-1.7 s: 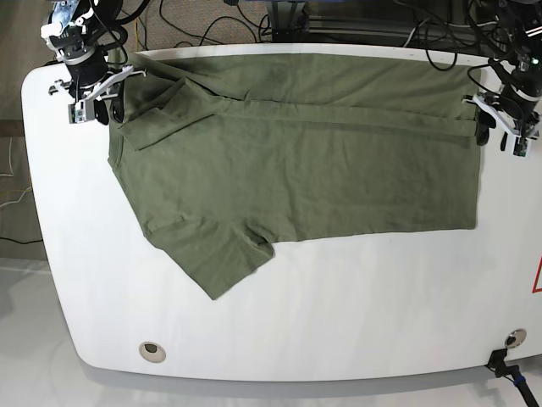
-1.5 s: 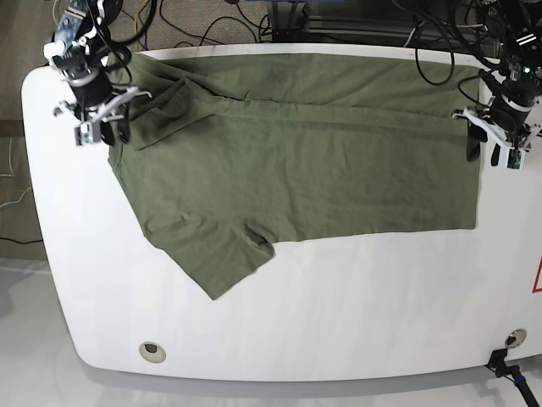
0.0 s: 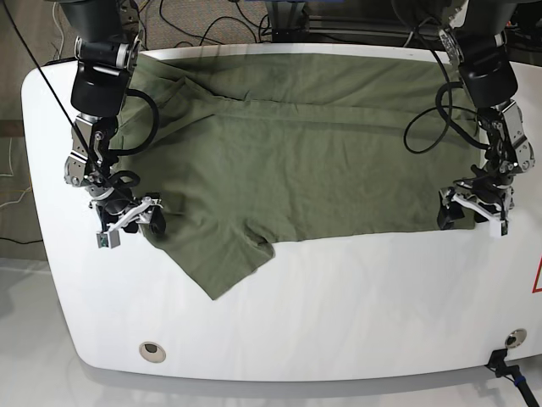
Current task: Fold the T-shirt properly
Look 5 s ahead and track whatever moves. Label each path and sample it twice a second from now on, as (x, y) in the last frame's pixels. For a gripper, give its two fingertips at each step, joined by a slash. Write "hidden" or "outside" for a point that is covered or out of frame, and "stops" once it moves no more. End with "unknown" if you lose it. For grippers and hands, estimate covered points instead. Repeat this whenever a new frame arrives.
olive green T-shirt: (288, 153) (288, 153) (288, 153) (288, 153) (288, 153) (288, 153) (288, 151) (287, 142) (284, 126) (284, 111) (282, 101)
robot's left gripper: (479, 228)/(447, 234) (477, 226)/(446, 232) (481, 225)/(450, 233) (487, 222)/(456, 230) (464, 229)/(434, 237) (449, 227)/(446, 228) (453, 226)/(452, 226) (460, 224)/(458, 224) (460, 194)/(459, 194) (455, 160)/(454, 160) (469, 140)/(467, 139)
robot's right gripper: (159, 236)/(137, 234) (168, 230)/(146, 230) (156, 226)/(156, 226) (157, 226)/(156, 226) (157, 226)/(156, 226) (157, 226)/(156, 226) (158, 228)/(157, 228) (148, 220)/(147, 220) (120, 190)/(119, 190) (127, 142)/(126, 143) (125, 105)/(124, 106)

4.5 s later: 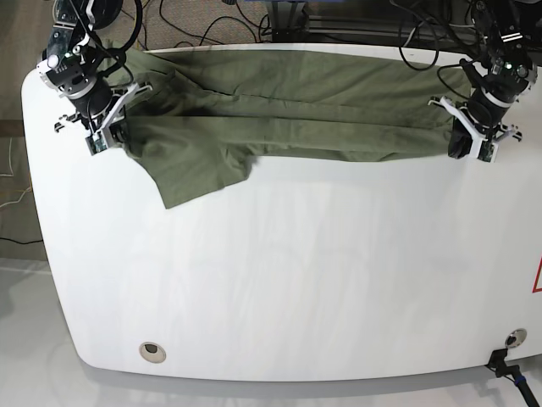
olive green T-shirt: (284, 111) (282, 101) (284, 92) (290, 88) (290, 88) (290, 88) (291, 90) (291, 97) (290, 113) (283, 157) (281, 172)
robot's left gripper: (455, 160)/(454, 160) (469, 140)/(467, 139) (472, 122)/(470, 122) (497, 129)/(462, 118) (482, 149)/(445, 136) (456, 127)/(417, 117) (454, 115)/(416, 105) (436, 119)/(401, 112) (441, 132)/(406, 123) (442, 177)/(409, 169) (442, 197)/(409, 190)
robot's right gripper: (127, 142)/(126, 143) (125, 105)/(124, 106) (128, 95)/(127, 95) (136, 92)/(117, 98) (132, 113)/(112, 121) (177, 101)/(159, 110) (178, 98)/(159, 107) (175, 100)/(159, 105) (172, 116)/(156, 121) (160, 160)/(145, 163) (160, 178)/(143, 182)

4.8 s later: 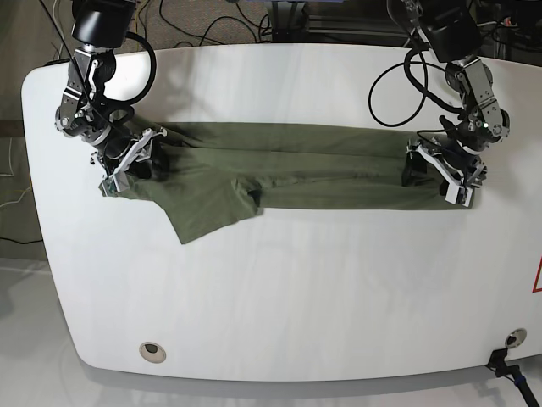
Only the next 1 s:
robot's left gripper: (444, 194)/(411, 188) (445, 196)/(411, 189) (456, 201)/(420, 190)
robot's right gripper: (161, 173)/(145, 177) (158, 179)/(141, 182) (151, 191)/(132, 198)

